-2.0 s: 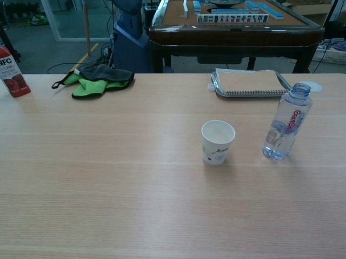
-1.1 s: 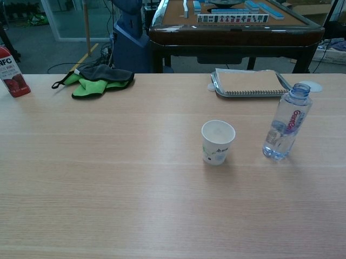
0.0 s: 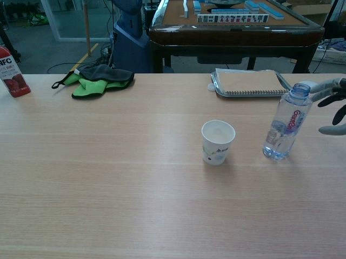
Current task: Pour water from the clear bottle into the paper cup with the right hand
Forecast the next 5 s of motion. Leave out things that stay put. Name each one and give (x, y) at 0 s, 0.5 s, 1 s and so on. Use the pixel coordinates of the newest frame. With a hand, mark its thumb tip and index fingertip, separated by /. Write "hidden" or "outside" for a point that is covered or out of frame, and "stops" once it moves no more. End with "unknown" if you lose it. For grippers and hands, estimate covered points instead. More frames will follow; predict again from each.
clear plastic water bottle: (287, 122) (287, 122) (287, 122) (287, 122) (287, 121) (284, 121) (283, 121) (286, 121) (287, 116) (288, 109) (287, 103)
right robot hand: (319, 130)/(309, 91) (307, 134)/(295, 97) (296, 135)/(287, 100) (288, 138)/(282, 106) (282, 137)/(278, 107) (276, 139)/(273, 110) (274, 141)/(272, 112) (272, 146)/(275, 117) (272, 140)/(275, 111) (274, 134)/(275, 104) (278, 128)/(275, 99)

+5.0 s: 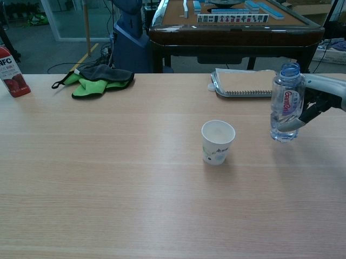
clear plastic water bottle: (287, 103) (276, 103) (268, 107) (270, 107) (271, 109) (266, 111) (266, 112) (270, 109) (274, 108) (276, 107) (277, 108)
right robot hand: (278, 128)/(275, 99) (274, 128)/(266, 101) (271, 131)/(262, 103) (279, 129)/(266, 99) (284, 129)/(268, 98) (280, 130)/(262, 99) (283, 129)/(262, 99) (289, 124)/(265, 97) (294, 123)/(268, 96) (296, 122)/(270, 95) (297, 123)/(271, 96)

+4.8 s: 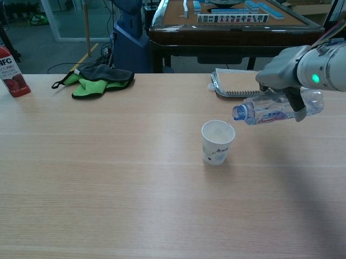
clear plastic water bottle: (278, 107) (276, 111) (269, 116) (268, 114) (272, 113) (275, 115) (276, 118) (277, 120) (275, 120) stops
right robot hand: (298, 121)/(271, 94) (296, 125)/(271, 98) (283, 134)/(267, 103) (276, 137)/(265, 106) (273, 138)/(265, 108) (271, 141)/(265, 112) (267, 142)/(265, 113) (264, 144)/(265, 115) (267, 144)/(263, 113) (280, 139)/(268, 101) (303, 133)/(284, 87)

